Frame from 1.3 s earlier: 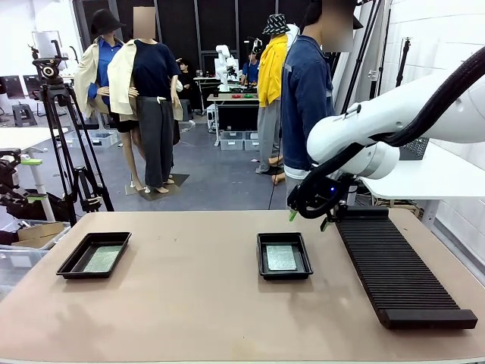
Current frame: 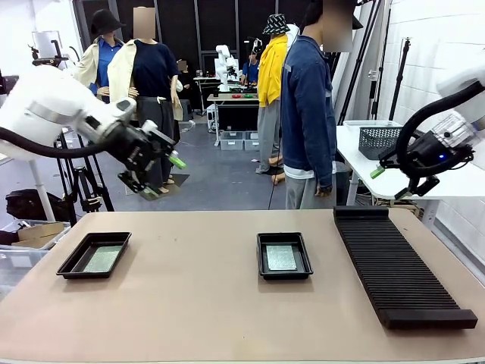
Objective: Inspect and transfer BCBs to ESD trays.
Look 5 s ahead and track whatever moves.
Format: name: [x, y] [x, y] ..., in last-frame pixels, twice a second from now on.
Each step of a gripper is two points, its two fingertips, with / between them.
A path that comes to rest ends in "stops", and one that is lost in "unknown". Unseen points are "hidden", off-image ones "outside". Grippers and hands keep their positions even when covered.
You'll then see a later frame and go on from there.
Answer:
robot's left gripper: [184, 169]/[163, 195] [222, 203]/[192, 220] [248, 224]/[214, 235] [269, 246]/[234, 253] [273, 249]/[240, 255] [279, 247]/[249, 253] [278, 245]/[248, 250] [277, 245]/[247, 250] [274, 249]/[250, 252] [268, 253]/[258, 255] [260, 257]/[259, 257]
robot's right gripper: [395, 199]/[372, 178] [401, 203]/[388, 176] [402, 202]/[396, 172] stops

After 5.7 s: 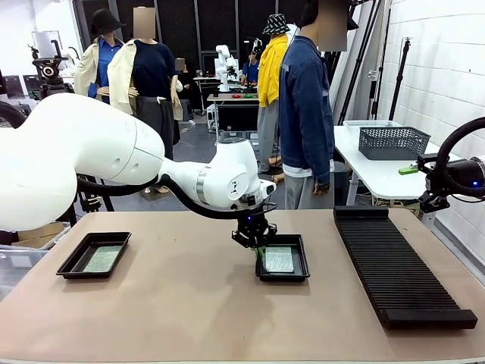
black tray with circuit board: [281, 257] [281, 257] [275, 255] [263, 253] [242, 253] [219, 250] [196, 251] [173, 248] [165, 250] [157, 252] [152, 253]
robot's left gripper: [262, 256]/[261, 256] [262, 256]/[261, 256] [259, 254]/[258, 254] [245, 250]/[244, 250] [224, 250]/[223, 250] [198, 248]/[198, 248] [173, 247]/[172, 247] [152, 246]/[151, 246] [138, 250]/[137, 250] [134, 249]/[133, 249] [139, 246]/[128, 245]

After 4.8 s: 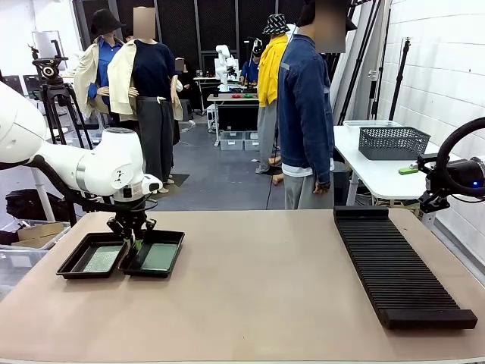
robot's left gripper: [136, 248]/[131, 248] [144, 235]/[124, 235] [146, 228]/[115, 229] [147, 230]/[116, 231] [147, 230]/[116, 231] [147, 230]/[117, 231] [135, 213]/[105, 223] [91, 179]/[68, 200] [65, 159]/[56, 187] [59, 167]/[54, 196] [61, 173]/[56, 202]

